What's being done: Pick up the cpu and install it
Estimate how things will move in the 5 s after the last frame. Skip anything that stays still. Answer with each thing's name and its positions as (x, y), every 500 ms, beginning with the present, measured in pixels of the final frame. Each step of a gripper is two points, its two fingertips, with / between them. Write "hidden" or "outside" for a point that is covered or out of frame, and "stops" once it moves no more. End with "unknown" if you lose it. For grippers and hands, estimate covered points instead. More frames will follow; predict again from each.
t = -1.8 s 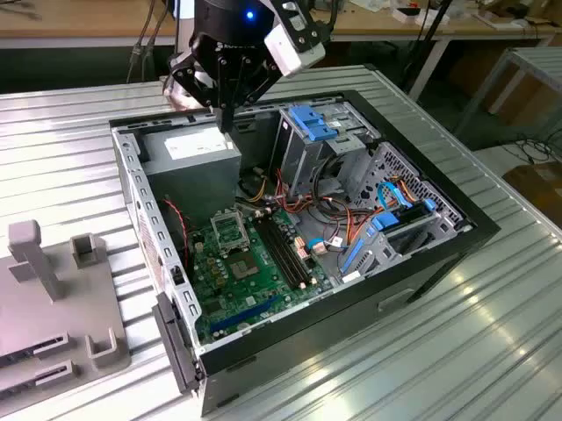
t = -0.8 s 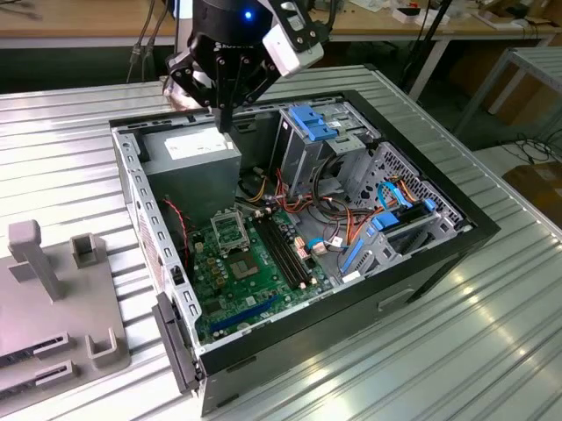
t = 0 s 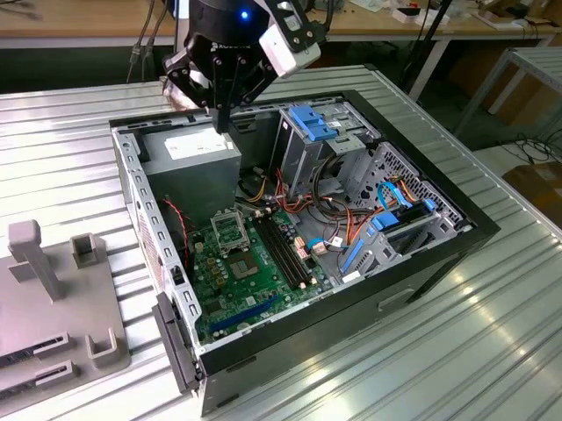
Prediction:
gripper: (220, 129)/(220, 129) (219, 129)/(218, 129) (216, 129)/(216, 129) (215, 130)/(214, 130) (213, 130)/(213, 130) (212, 130)/(211, 130) (210, 131)/(210, 131) (209, 131)/(208, 131) (207, 131)/(207, 131) stops

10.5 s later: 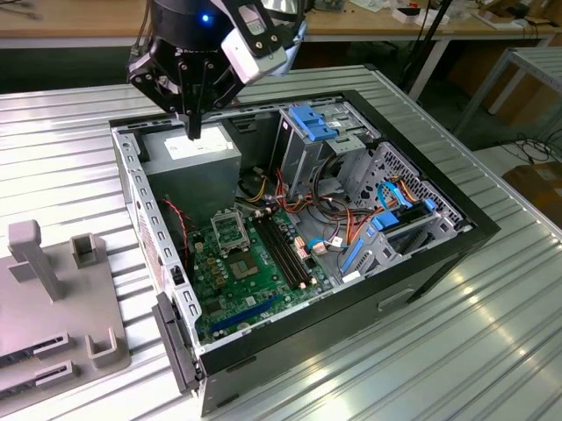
gripper: (193, 134)/(192, 134) (192, 135)/(191, 135) (191, 135)/(190, 135) (189, 135)/(189, 135) (187, 136)/(187, 136) (186, 136)/(185, 136) (184, 136)/(184, 136) (182, 137)/(181, 137) (178, 137)/(178, 137) (174, 138)/(174, 138) (171, 139)/(170, 139)

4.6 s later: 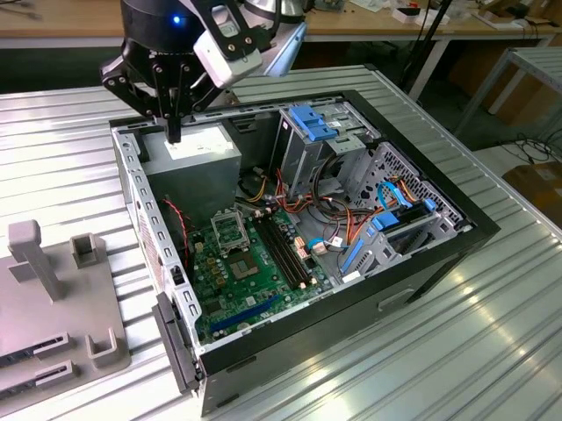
gripper: (173, 138)/(173, 138) (171, 139)/(170, 139) (167, 139)/(167, 139) (163, 140)/(163, 140) (158, 141)/(158, 141) (152, 142)/(152, 142) (147, 143)/(147, 143) (142, 144)/(141, 144) (137, 145)/(137, 145) (134, 146)/(134, 146) (131, 147)/(131, 147)

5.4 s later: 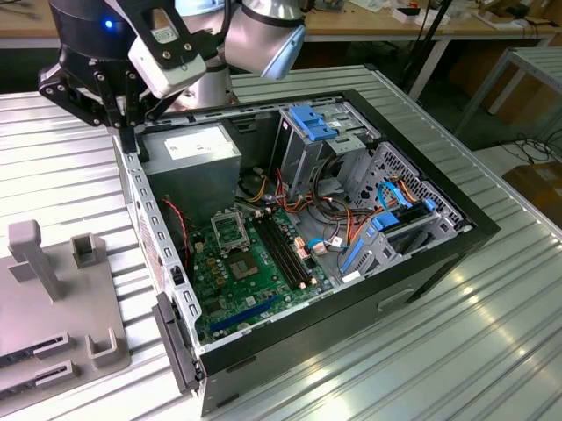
gripper: (129, 147)/(128, 148) (126, 148)/(125, 148) (123, 149)/(122, 149) (119, 150)/(119, 150) (115, 151)/(115, 151) (113, 152)/(112, 152) (112, 152)/(112, 152) (111, 153)/(110, 153) (108, 153)/(108, 153) (105, 154)/(105, 154) (102, 155)/(102, 155)

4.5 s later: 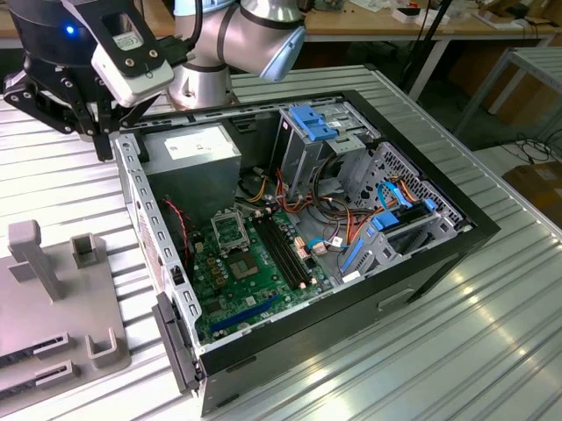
gripper: (105, 154)/(105, 154) (102, 155)/(102, 155) (99, 156)/(98, 156) (95, 157)/(94, 157) (91, 159)/(90, 159) (83, 161)/(83, 161) (79, 163)/(79, 163) (74, 165)/(74, 165) (66, 169)/(66, 169) (62, 171)/(62, 171) (58, 173)/(57, 173)

